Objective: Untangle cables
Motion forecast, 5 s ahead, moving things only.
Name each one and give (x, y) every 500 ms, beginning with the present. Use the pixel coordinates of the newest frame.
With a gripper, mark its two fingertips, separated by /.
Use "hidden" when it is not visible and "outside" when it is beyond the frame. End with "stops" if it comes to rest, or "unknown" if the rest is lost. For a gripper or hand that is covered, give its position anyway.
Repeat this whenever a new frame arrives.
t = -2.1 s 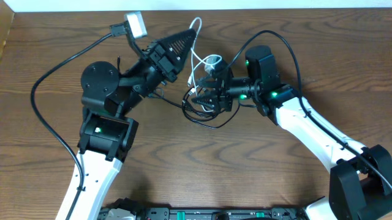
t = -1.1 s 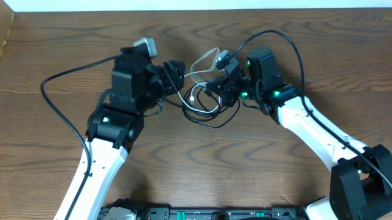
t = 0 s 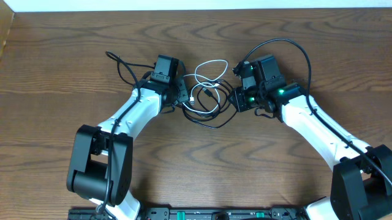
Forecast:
white cable: (205, 86) (204, 86) (207, 86) (226, 83) (246, 80) (253, 88) (246, 103) (246, 103) (246, 103) (247, 94) (302, 71)
robot's left gripper: (175, 95)/(186, 92) (172, 92)/(181, 90) (184, 90)/(185, 89) (199, 35)/(200, 35) (228, 38)/(229, 38) (238, 74)/(250, 74) (165, 90)/(180, 86) (163, 94)/(177, 90) stops
robot's right gripper: (229, 98)/(234, 97) (230, 102)/(235, 101) (232, 104)/(237, 103) (246, 100)/(250, 100) (273, 106)/(278, 106) (289, 113)/(305, 116) (248, 107)/(263, 105) (218, 101)/(229, 99) (216, 102)/(221, 102) (225, 88)/(225, 88) (320, 42)/(320, 42)

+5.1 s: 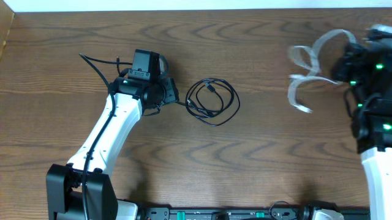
white cable: (315, 66) (369, 89) (367, 95) (376, 108) stops
long black cable: (194, 100) (194, 100) (194, 100) (194, 100) (194, 100) (193, 100) (193, 100) (198, 101) (209, 99) (227, 99) (228, 99)
short black cable: (211, 99) (211, 99) (211, 99) (211, 99) (211, 99) (211, 99) (211, 99) (215, 100) (224, 98) stops
robot's left gripper: (163, 96)/(177, 92) (163, 96)/(177, 92) (163, 96)/(177, 92) (163, 96)/(177, 93) (146, 106)/(162, 102) (144, 106)/(159, 102) (144, 106)/(159, 102) (145, 107)/(161, 103) (156, 104)/(171, 99) (173, 101)/(187, 96) (171, 102)/(185, 98)
robot's right gripper: (350, 44)/(350, 44) (375, 59)/(375, 59) outside (375, 72)/(389, 81) (283, 79)/(299, 80) (232, 99)/(243, 99) (231, 95)/(231, 95) (237, 82)/(237, 82) (237, 68)/(237, 68) (257, 80)/(262, 79) (284, 94)/(299, 97)

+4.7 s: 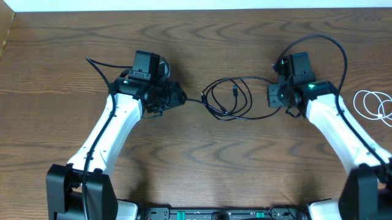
long black cable: (228, 99) (228, 99) (227, 99) (224, 98) (246, 51) (258, 50) (265, 60) (256, 48) (242, 29) (283, 45) (324, 61)
short black cable: (227, 98) (227, 98) (227, 98) (225, 99) (236, 93) (240, 94) (240, 97) (237, 92) (233, 86) stops
robot's right gripper: (271, 95)/(280, 94) (292, 93)/(306, 97) (275, 95)/(284, 97) (260, 100)/(260, 100) (270, 32)/(270, 32) (282, 0)/(282, 0) outside outside (283, 0)/(283, 0) outside outside

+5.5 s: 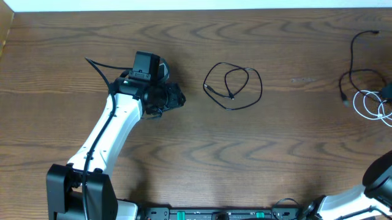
long black cable: (365, 76) (365, 82) (364, 86) (364, 86) (364, 86) (364, 86) (364, 86) (368, 88) stops
short black cable: (233, 86) (233, 86) (233, 86) (233, 86) (223, 87) (218, 92) (255, 68) (318, 65) (329, 67) stops
robot's left gripper: (171, 103)/(185, 99) (171, 103)/(185, 99) (162, 107)/(177, 102) (158, 108)/(173, 104) (158, 108)/(173, 104) (158, 108)/(173, 104) (158, 108)/(173, 104) (158, 108)/(173, 104) (158, 108)/(173, 104) (144, 87)/(166, 84) (133, 111)/(161, 109)
robot's right gripper: (385, 99)/outside (343, 103)/(364, 126) (272, 85)/(295, 88) (237, 85)/(255, 86) (226, 84)/(233, 85) (224, 91)/(224, 91) (253, 64)/(253, 64) outside (382, 64)/(390, 69) (297, 72)/(318, 73) (287, 89)/(317, 92)

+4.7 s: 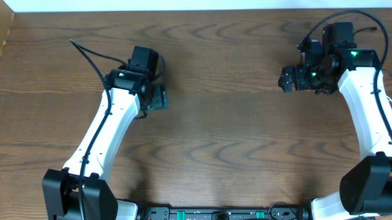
robot's left gripper: (132, 102)/(159, 100) (131, 111)/(160, 107) (121, 124)/(154, 120) (121, 124)/(154, 120) (121, 124)/(154, 120) (122, 124)/(154, 121) (122, 124)/(154, 121) (122, 124)/(154, 121) (122, 124)/(154, 121) (117, 127)/(150, 123) (112, 124)/(142, 119)
robot's right gripper: (280, 83)/(309, 81) (289, 96)/(319, 98) (293, 126)/(327, 125) (291, 131)/(323, 130) (292, 110)/(328, 105) (288, 117)/(325, 109) (283, 125)/(317, 119) stops

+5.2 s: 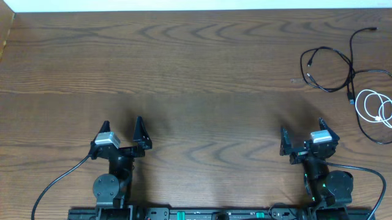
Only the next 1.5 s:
robot's left gripper: (109, 121)/(139, 117) (116, 122)/(149, 125) stops

